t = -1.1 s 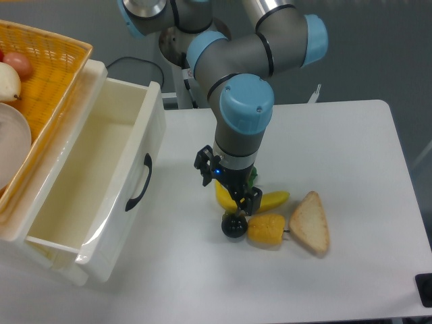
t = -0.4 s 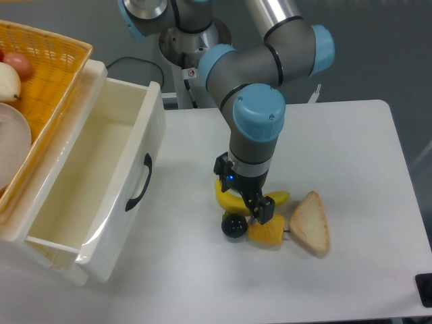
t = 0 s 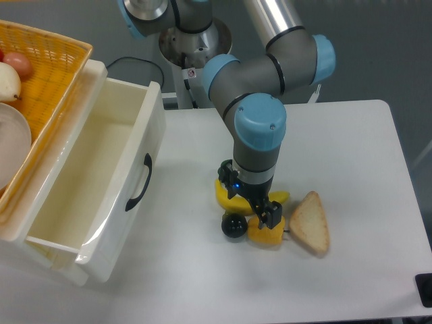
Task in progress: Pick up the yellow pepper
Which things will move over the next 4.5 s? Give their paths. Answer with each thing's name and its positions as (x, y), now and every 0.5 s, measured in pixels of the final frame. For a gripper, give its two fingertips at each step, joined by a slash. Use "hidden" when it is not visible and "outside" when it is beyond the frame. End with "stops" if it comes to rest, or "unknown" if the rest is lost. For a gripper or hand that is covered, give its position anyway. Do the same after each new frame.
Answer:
yellow bell pepper: (267, 229) (267, 229) (267, 229) (267, 229) (267, 229) (267, 229) (266, 230) (263, 225) (249, 203) (241, 190)
gripper: (262, 225)/(234, 198) (266, 237)/(238, 210) (269, 253)/(250, 221) (276, 246)/(264, 213) (277, 242)/(266, 209) (274, 243)/(264, 209) (272, 239)/(265, 214) (270, 233)/(266, 221) (260, 216)/(256, 204) (233, 181)/(228, 169)

